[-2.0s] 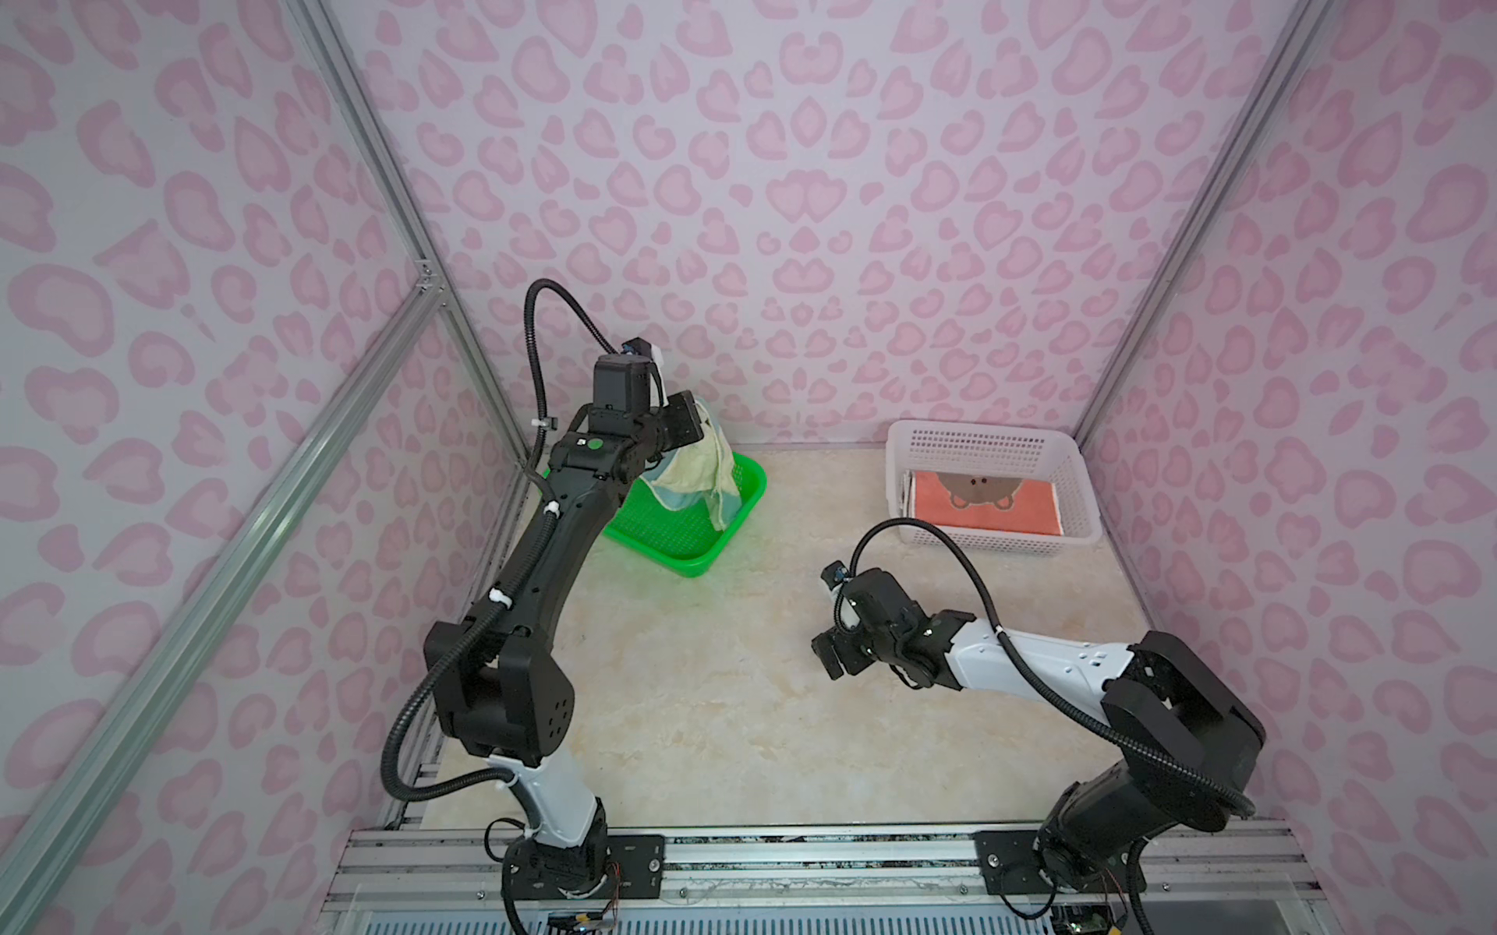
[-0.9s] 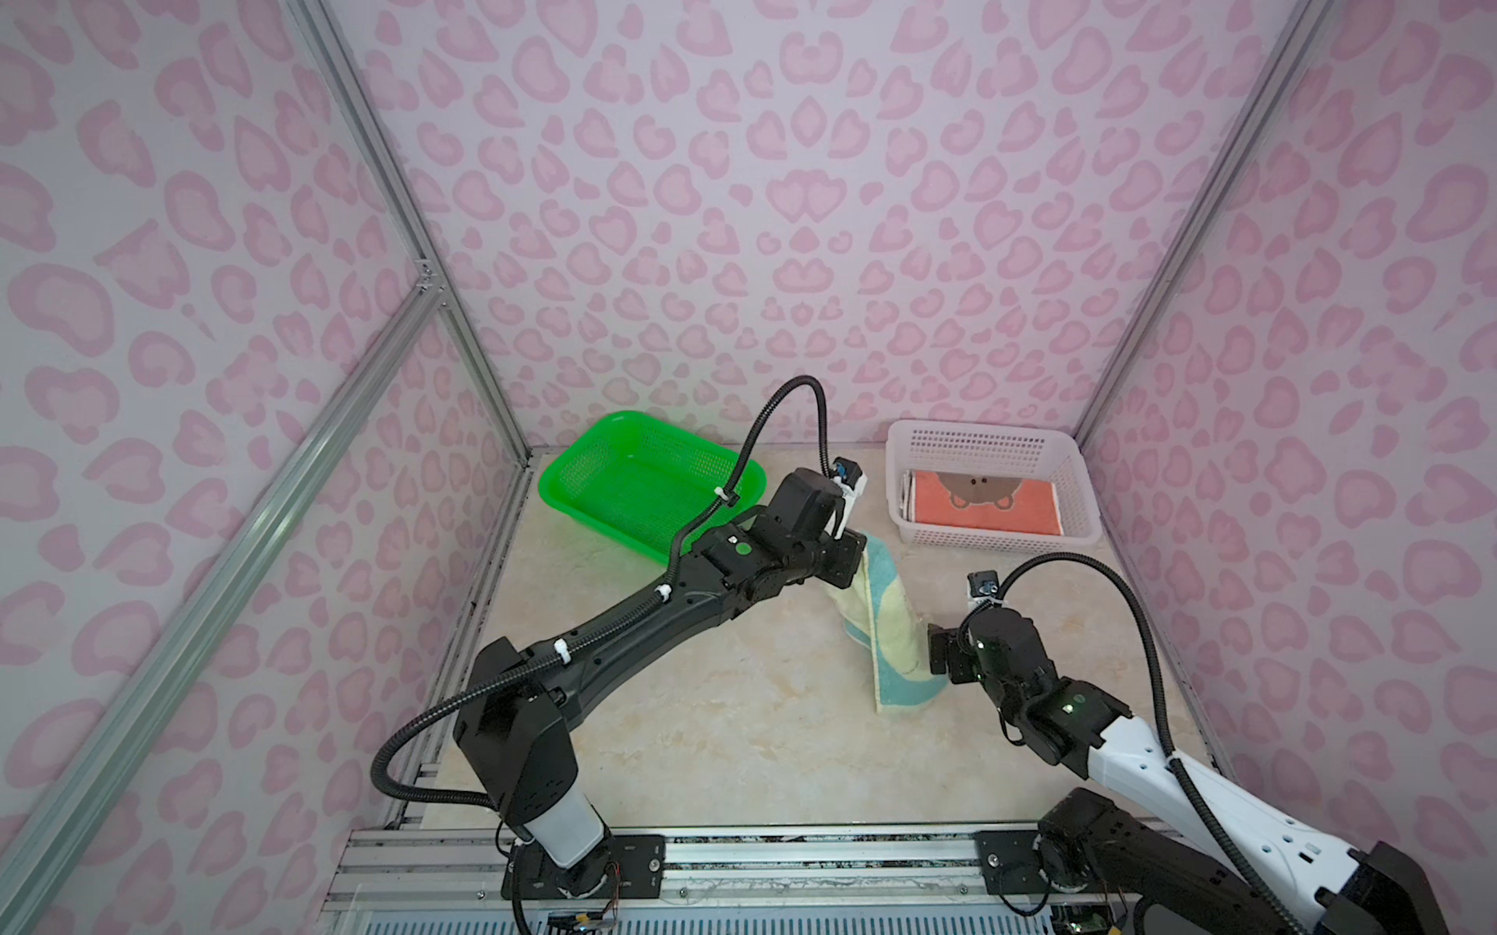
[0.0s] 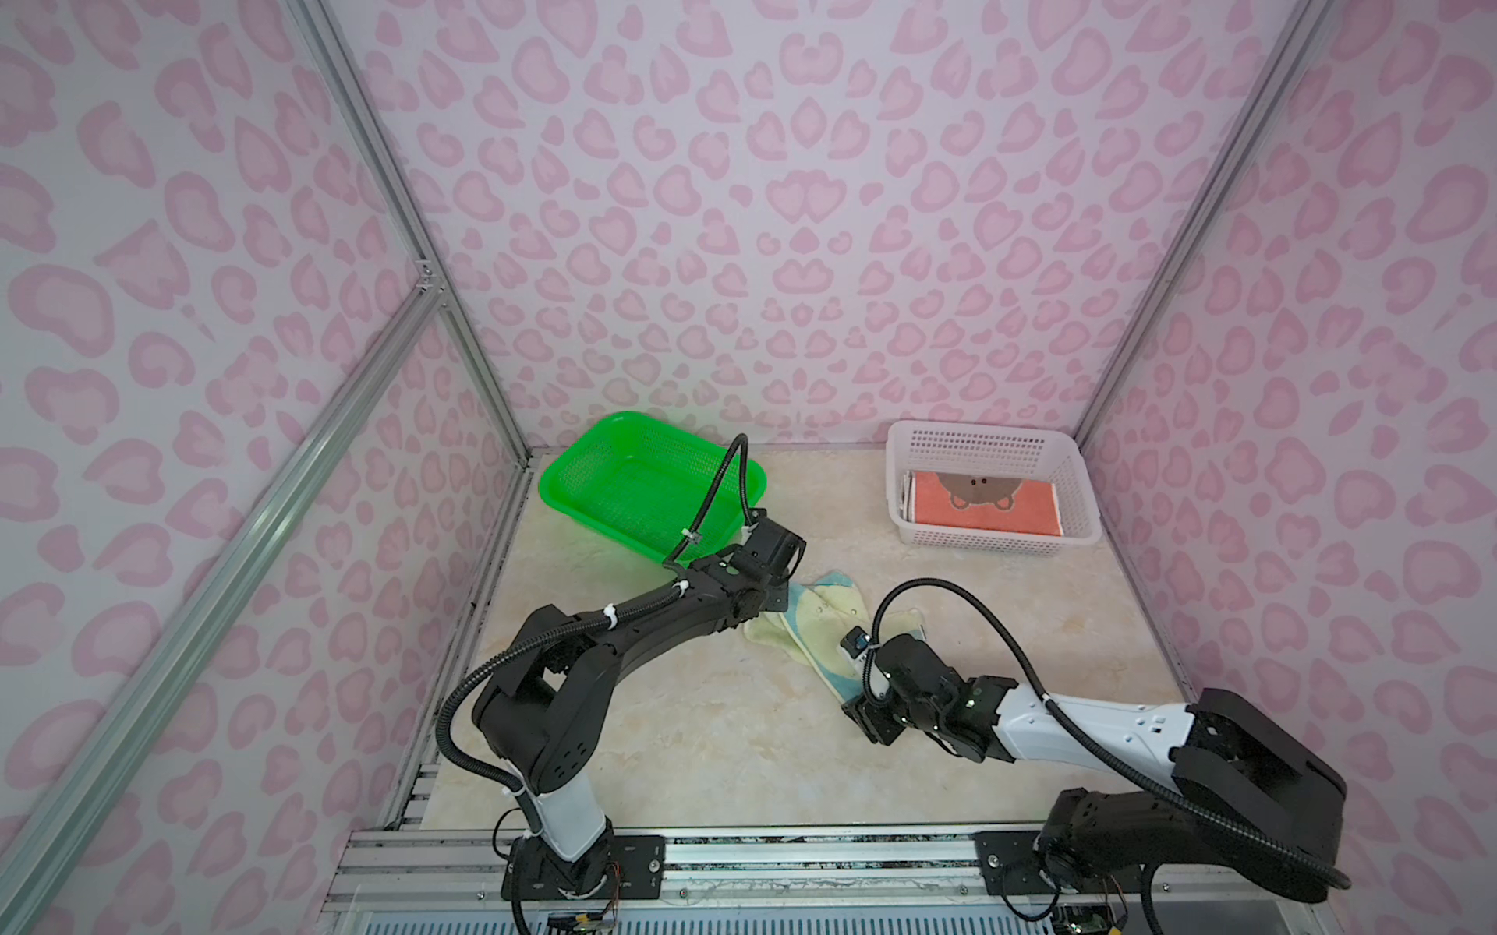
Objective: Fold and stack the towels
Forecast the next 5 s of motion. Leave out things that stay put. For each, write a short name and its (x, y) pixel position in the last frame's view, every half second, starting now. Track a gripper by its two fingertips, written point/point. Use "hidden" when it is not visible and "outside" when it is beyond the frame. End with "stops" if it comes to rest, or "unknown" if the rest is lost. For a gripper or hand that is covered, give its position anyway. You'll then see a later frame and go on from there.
teal and yellow towel: (828, 626) (826, 629) (821, 626) (847, 633) (834, 623) (824, 621) (820, 617) (819, 613) (820, 606) (822, 598) (824, 594)
robot's left gripper: (761, 584)/(762, 584) (754, 590)/(755, 590) (766, 600)/(768, 600) (782, 619)/(783, 619) (780, 630)/(781, 630) (756, 628)/(781, 632) (708, 614)/(768, 623) (674, 603)/(736, 605) (660, 605)/(723, 608) (685, 591)/(745, 611) (746, 589)/(790, 634)
robot's right gripper: (845, 707)/(871, 683) (845, 693)/(846, 692) (889, 640)/(890, 639) (930, 567)/(931, 567) (834, 498)/(835, 497) (813, 516)/(837, 500) (841, 598)/(857, 576) (805, 700)/(815, 672) (795, 689)/(796, 686) (821, 620)/(822, 620) (833, 607)/(834, 607)

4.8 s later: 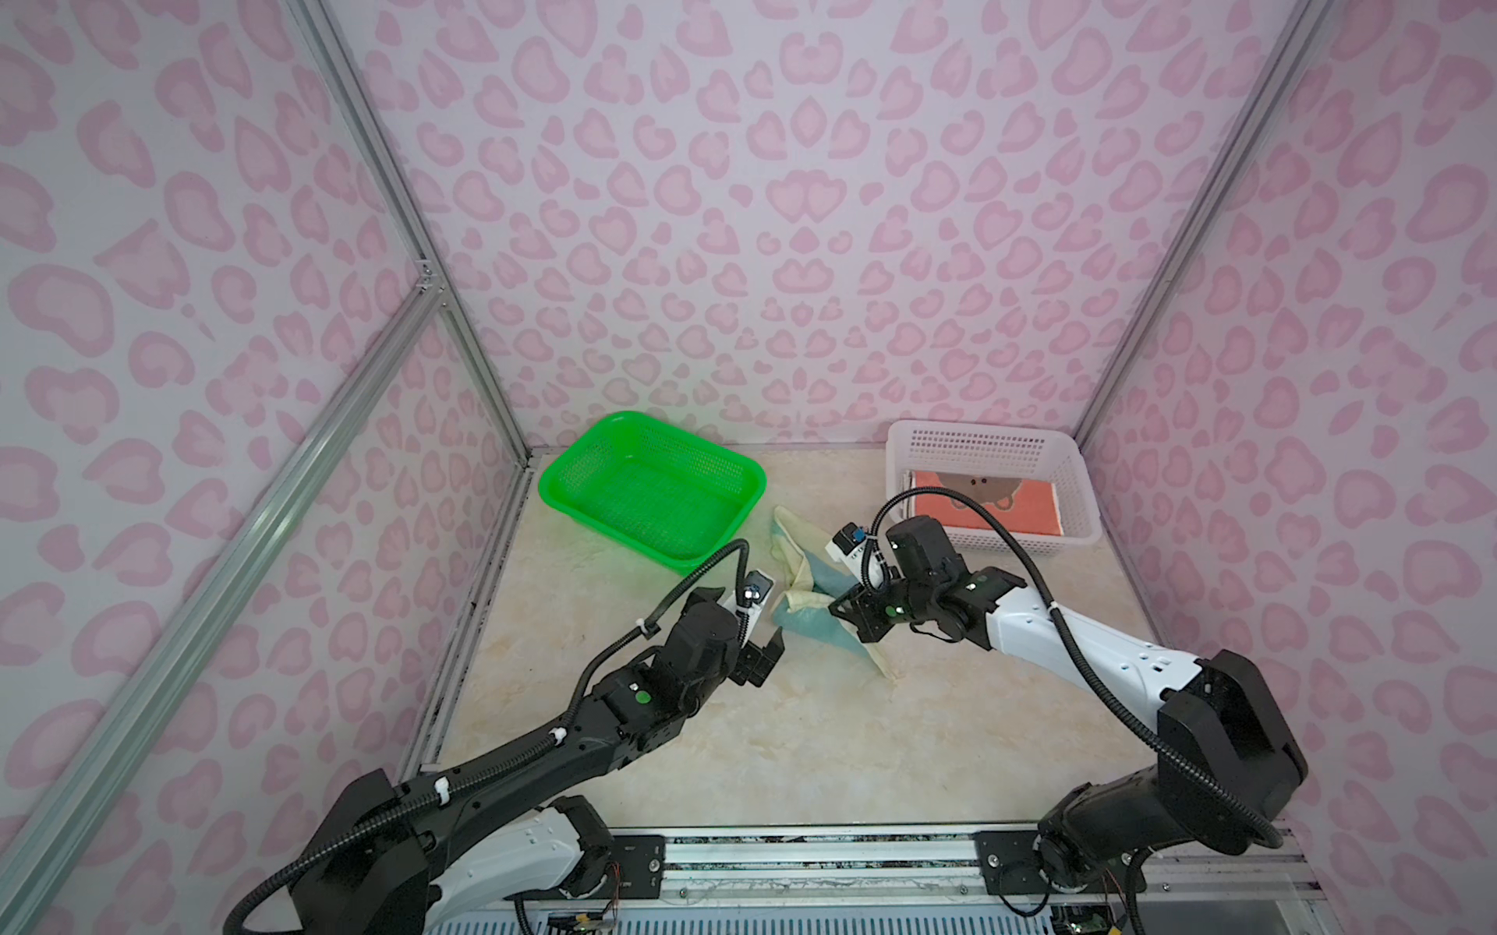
teal and yellow towel: (823, 594) (826, 594) (826, 592) (826, 591) (828, 589) (830, 593) (830, 596) (830, 596) (837, 573) (851, 507) (842, 535)
robot's left gripper: (727, 592)/(778, 629) (761, 572)/(801, 622) (778, 574)/(812, 622) (793, 565)/(815, 601) (806, 593)/(807, 595) (798, 589)/(799, 591) (788, 593)/(789, 595) (786, 596)/(787, 598) (792, 554)/(793, 555) (789, 458)/(792, 459) (746, 451)/(750, 453)
robot's right gripper: (831, 609)/(832, 608) (833, 612)/(834, 611) (835, 612)/(836, 611) (833, 614)/(835, 613) (833, 612)/(835, 610) (846, 643)/(866, 627) (863, 688)/(888, 665) (869, 674)/(885, 663) (901, 588)/(902, 587) (940, 455)/(941, 455) (945, 467)/(946, 466)

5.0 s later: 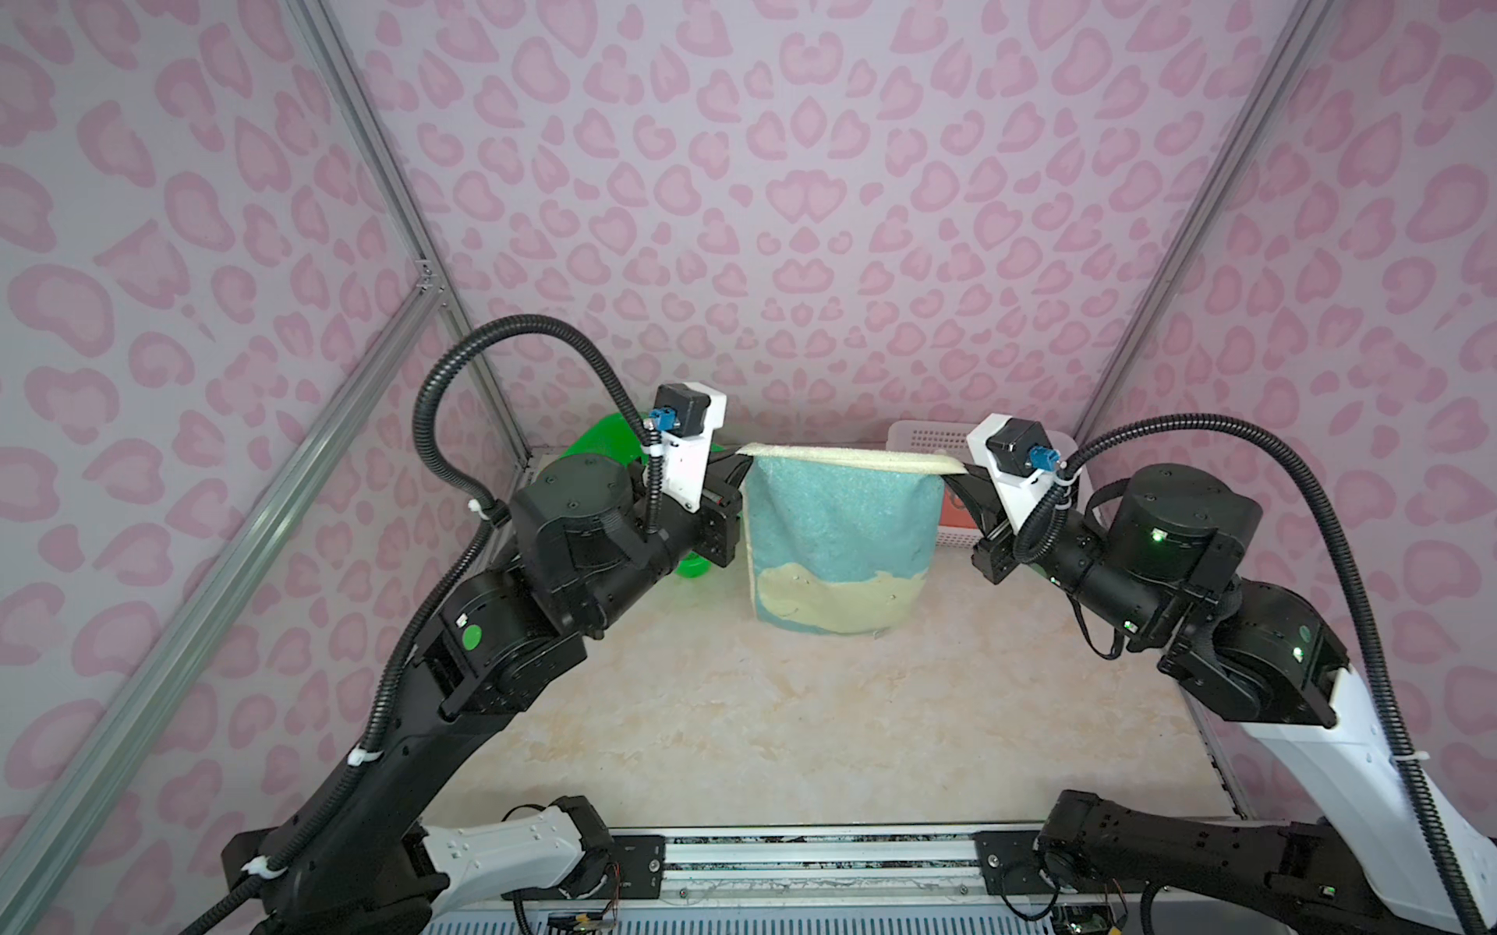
teal and yellow towel: (842, 535) (822, 605) (815, 597) (812, 590) (812, 592) (812, 591) (815, 580) (819, 584) (833, 582) (836, 595) (829, 605)
robot's left gripper: (746, 451)/(750, 453) (747, 490)/(749, 491) (755, 486)/(757, 487) (756, 488)/(759, 489) (757, 499)/(759, 500) (753, 489)/(756, 490) (759, 462)/(761, 463) (759, 466)/(762, 467) (758, 484)/(761, 485) (758, 509)/(760, 510) (763, 499)/(766, 499)
robot's right gripper: (945, 467)/(946, 466) (925, 501)/(926, 500) (898, 509)/(899, 508) (899, 510)/(900, 509) (895, 518)/(896, 517) (884, 510)/(885, 510) (891, 478)/(892, 477) (898, 487)/(899, 487) (913, 495)/(914, 494) (940, 530)/(941, 529) (928, 521)/(929, 520)

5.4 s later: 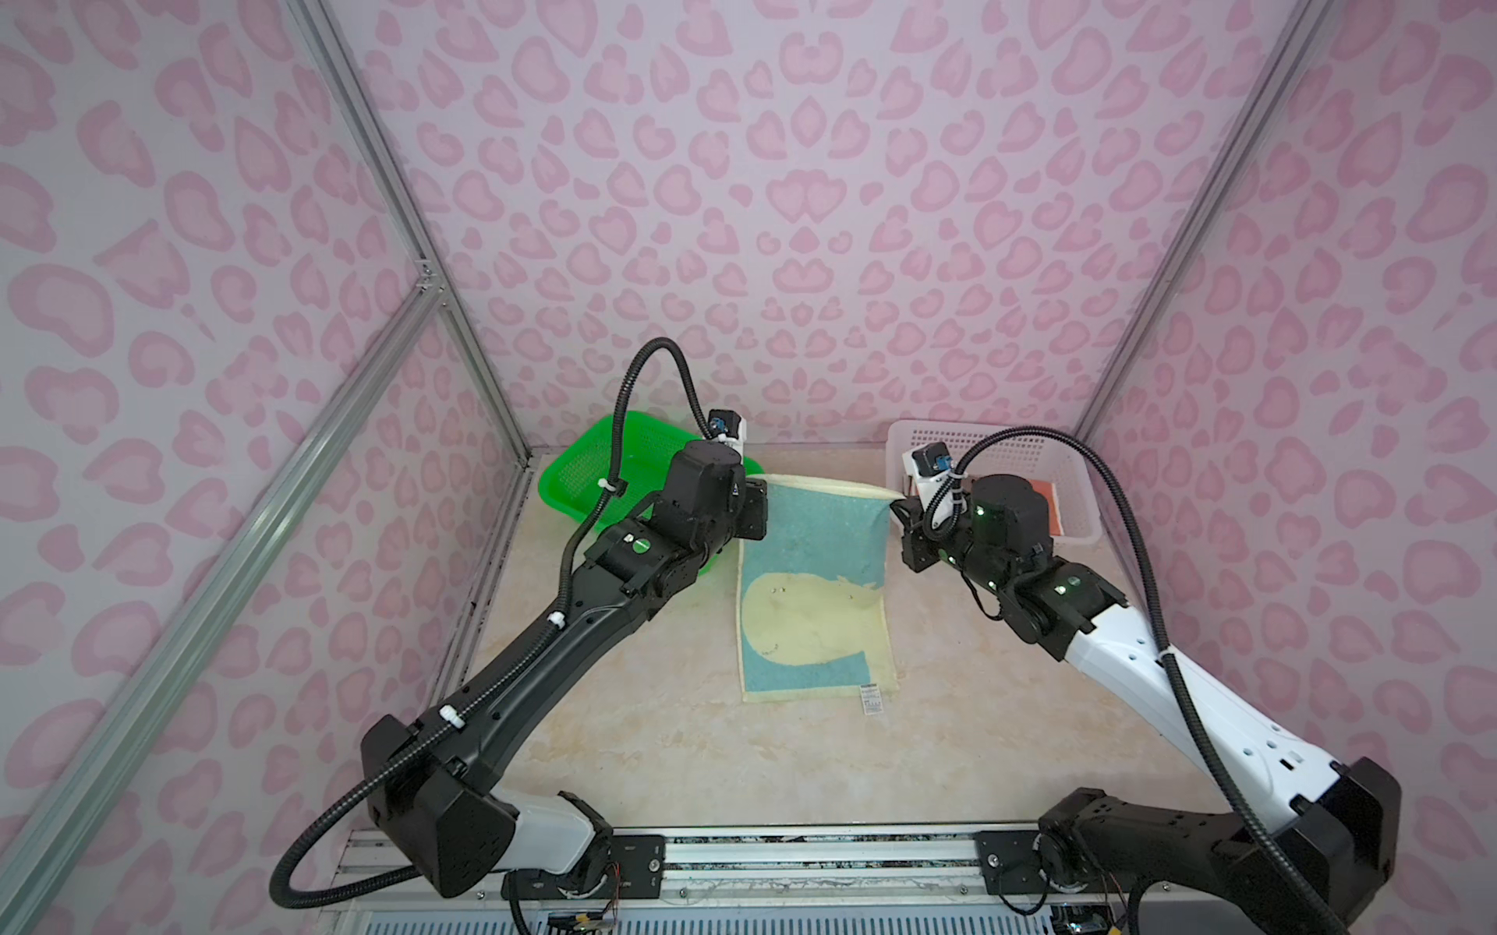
teal and yellow towel: (814, 587) (812, 604) (815, 623) (814, 634) (812, 640) (810, 646) (811, 657) stops
robot's left gripper: (747, 483)/(749, 483) (747, 518)/(749, 519) (749, 576)/(751, 576) (753, 625)/(755, 625) (750, 663)/(753, 663) (746, 681)/(751, 682) (702, 692)/(753, 704) (685, 648)/(748, 653) (710, 609)/(765, 612) (717, 593)/(764, 593) (730, 589)/(767, 589)
robot's right gripper: (895, 501)/(896, 501) (880, 531)/(881, 531) (879, 592)/(880, 591) (885, 655)/(887, 655) (887, 699)/(895, 695) (892, 701)/(910, 692) (853, 677)/(871, 669) (849, 631)/(869, 624) (858, 585)/(877, 582) (857, 587)/(867, 586) (866, 590)/(867, 590)

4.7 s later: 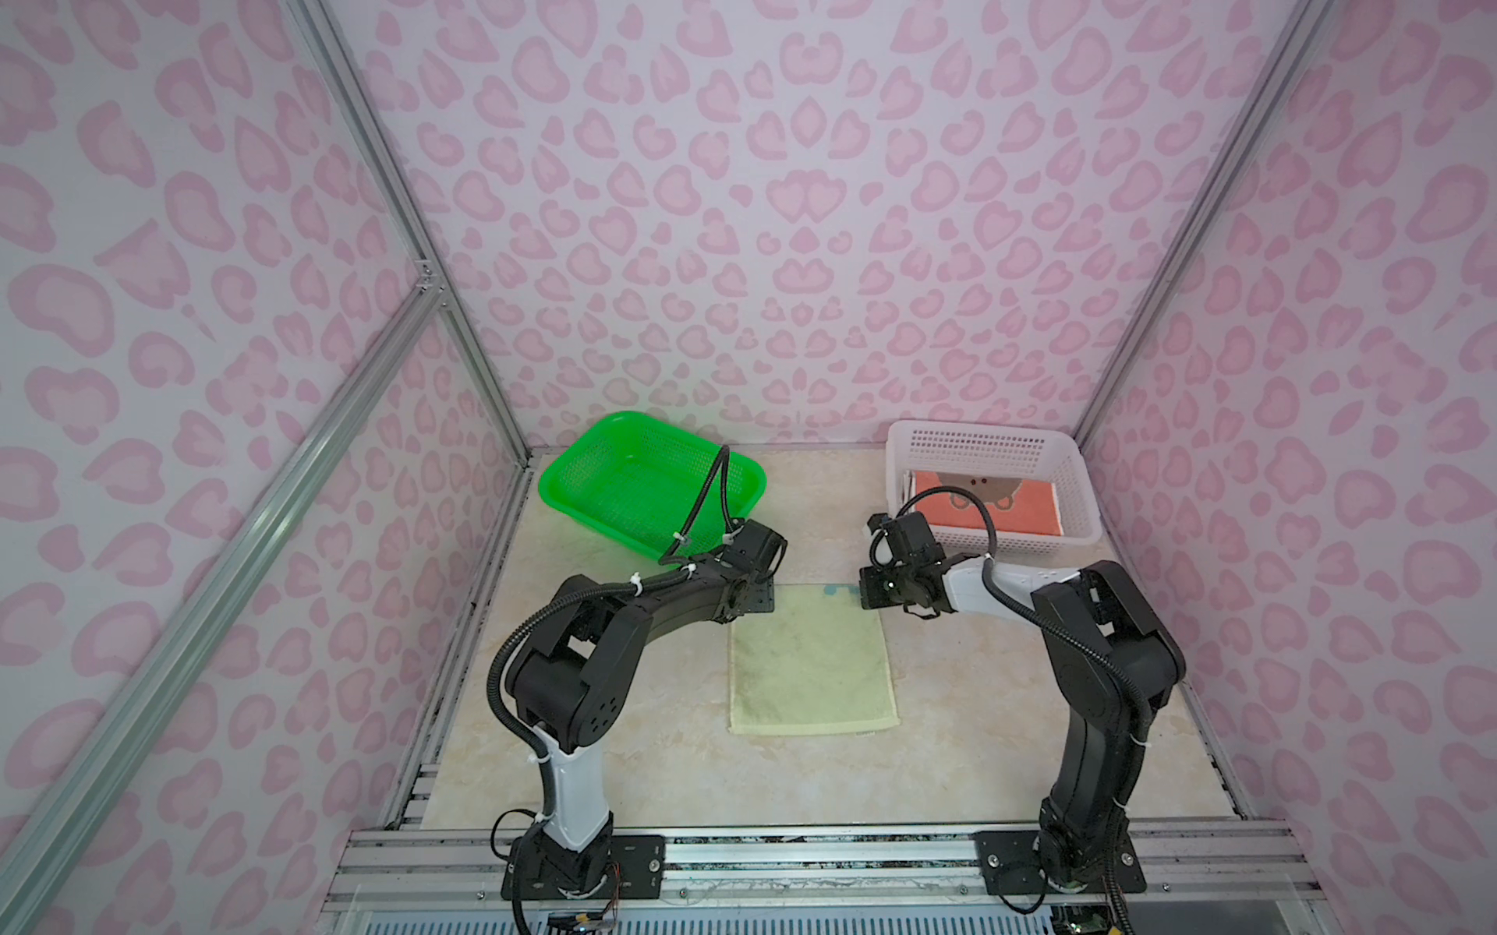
teal and yellow towel: (812, 659) (811, 658) (810, 657) (809, 646) (807, 663) (806, 673) (805, 681) (805, 687) (805, 687) (811, 676) (838, 601)
robot's left gripper: (719, 593)/(761, 592) (740, 586)/(766, 586) (759, 581)/(760, 581) (749, 566)/(751, 566) (743, 596)/(745, 596) (736, 662)/(738, 662) (707, 669)/(749, 675) (705, 661)/(748, 665) (731, 687)/(770, 692) (744, 679)/(782, 683) (729, 672)/(786, 677)
robot's right gripper: (862, 588)/(863, 588) (870, 592)/(871, 592) (869, 591)/(870, 591) (871, 574)/(872, 573) (872, 617)/(873, 617) (875, 687)/(876, 687) (877, 699)/(899, 689) (878, 694)/(904, 688) (861, 694)/(883, 689) (848, 680)/(849, 680) (853, 574)/(855, 574)

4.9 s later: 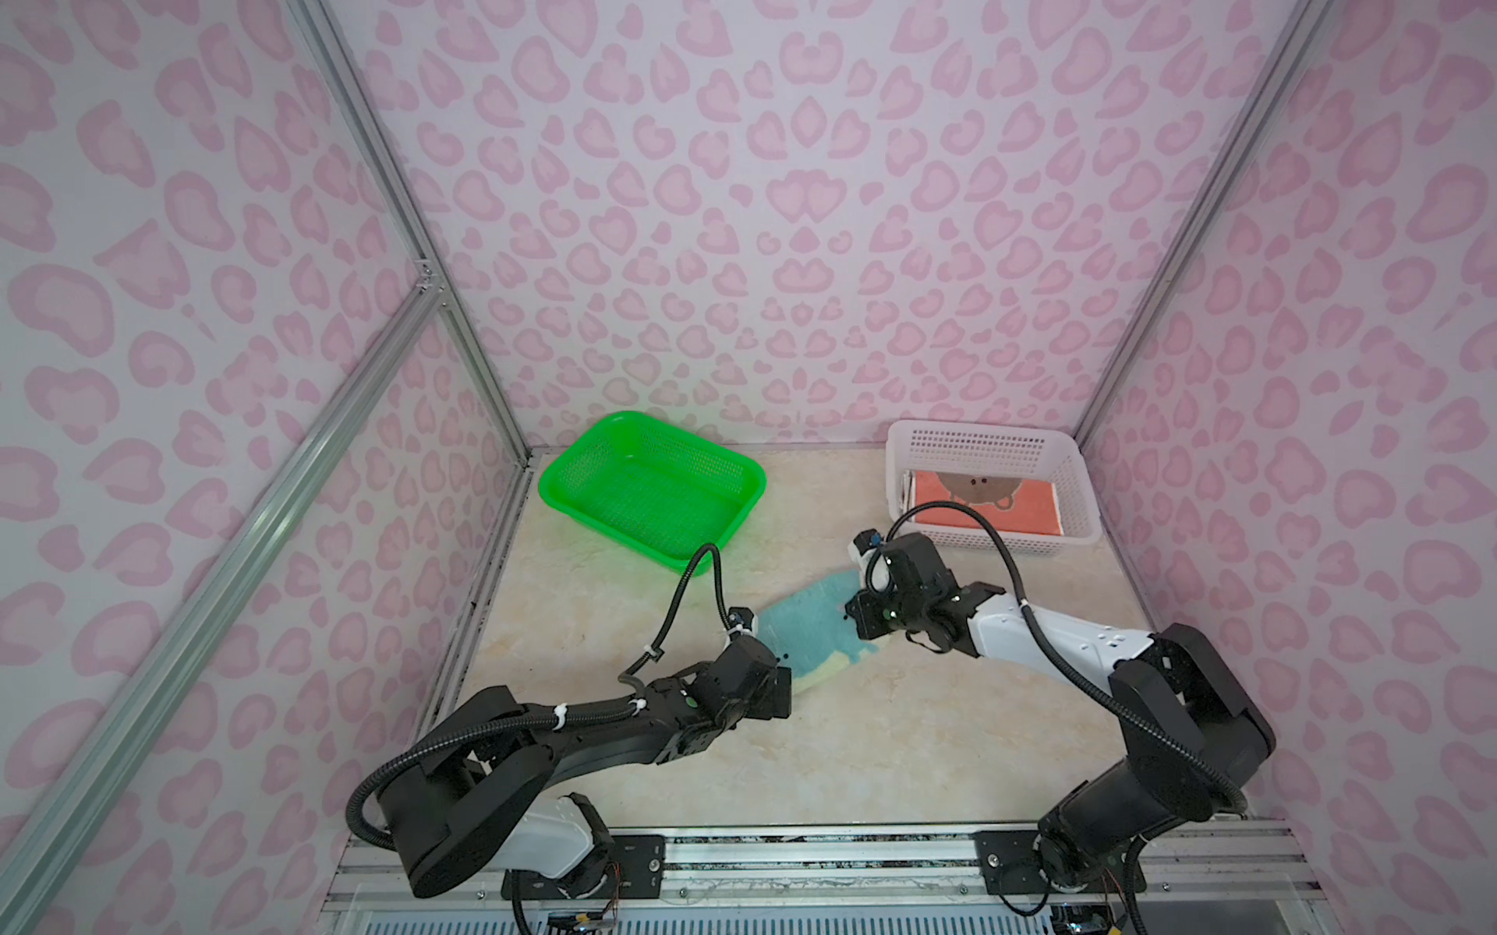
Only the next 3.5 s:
teal and yellow towel: (826, 629) (889, 489) (964, 470) (980, 493) stops
robot's left gripper: (733, 675)/(788, 680) (719, 663)/(777, 670) (706, 667)/(764, 672) (701, 669)/(760, 673) (680, 650)/(741, 653) (595, 610)/(660, 602) (580, 594)/(642, 583) (564, 596)/(621, 582)
robot's right gripper: (849, 607)/(850, 606) (901, 464)/(903, 464) (996, 453)/(998, 453) (994, 481)/(1036, 484) (1019, 483)/(1076, 487) (960, 554)/(1017, 547) (956, 580)/(1012, 572) (965, 573)/(1024, 569)

